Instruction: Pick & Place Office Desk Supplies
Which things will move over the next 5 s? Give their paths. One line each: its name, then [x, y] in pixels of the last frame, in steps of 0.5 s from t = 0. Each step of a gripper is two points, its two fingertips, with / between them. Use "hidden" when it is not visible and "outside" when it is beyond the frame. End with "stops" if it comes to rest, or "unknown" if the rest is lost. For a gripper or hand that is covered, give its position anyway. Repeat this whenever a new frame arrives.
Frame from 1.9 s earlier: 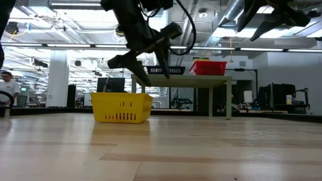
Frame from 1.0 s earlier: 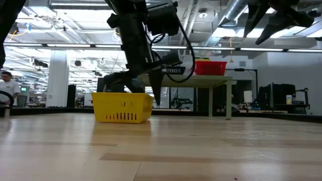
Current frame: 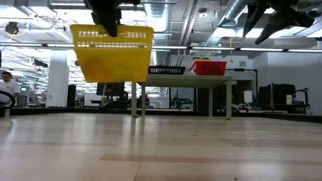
yellow plastic basket: [112, 53] [126, 53] [139, 53] [151, 53] [154, 57] [158, 60] [161, 63] [162, 64] stops
robot's left gripper: [117, 38]/[117, 38] [120, 23]/[120, 23] [142, 31]/[142, 31] [151, 47]/[151, 47] [161, 49]/[161, 49] [162, 55]/[162, 55] [161, 60]/[161, 60] [162, 61]/[162, 61] [169, 53]/[170, 53] [171, 35]/[173, 34] outside

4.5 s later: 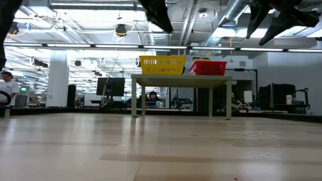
robot's left gripper: [171, 35]/[173, 34] outside [121, 6]/outside [101, 21]/[97, 13] [87, 27]/[82, 18] [83, 44]/[78, 36] [83, 62]/[79, 55] [83, 74]/[79, 67] stops
robot's right gripper: [247, 38]/[259, 45] [246, 37]/[258, 43] [239, 25]/[250, 34] [226, 6]/[235, 19] [224, 12]/[235, 25] [222, 9]/[233, 23] [206, 8]/[215, 23] outside/[180, 10] outside/[221, 7] [243, 29]/[237, 38] [250, 44]/[244, 51]

